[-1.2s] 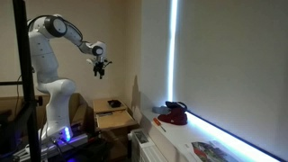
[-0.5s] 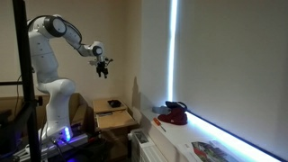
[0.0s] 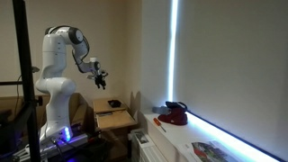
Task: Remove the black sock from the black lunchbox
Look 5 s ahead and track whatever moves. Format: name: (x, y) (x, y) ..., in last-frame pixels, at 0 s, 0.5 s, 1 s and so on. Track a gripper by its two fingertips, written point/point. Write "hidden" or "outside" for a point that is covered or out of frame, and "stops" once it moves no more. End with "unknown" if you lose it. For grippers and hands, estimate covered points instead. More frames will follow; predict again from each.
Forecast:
black sock: (115, 103) (115, 103) (115, 103) (115, 103) (115, 103) (115, 103) (115, 101) (114, 97) (111, 92) (103, 93) (98, 98)
robot gripper: (104, 90)/(99, 88) (106, 91)/(101, 89) (109, 94)/(103, 93) (111, 97)/(106, 97) (114, 100)/(109, 101) (116, 102)/(111, 103) (114, 100)/(113, 100) (114, 91)/(113, 91) (111, 85)/(110, 85) (104, 87)/(103, 86) (100, 93)/(98, 92)

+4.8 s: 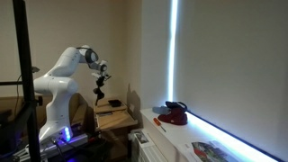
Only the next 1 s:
black sock: (99, 94) (98, 103) (100, 105)
robot gripper: (99, 87)/(98, 87) (100, 101)/(99, 100) (106, 103)/(102, 102)

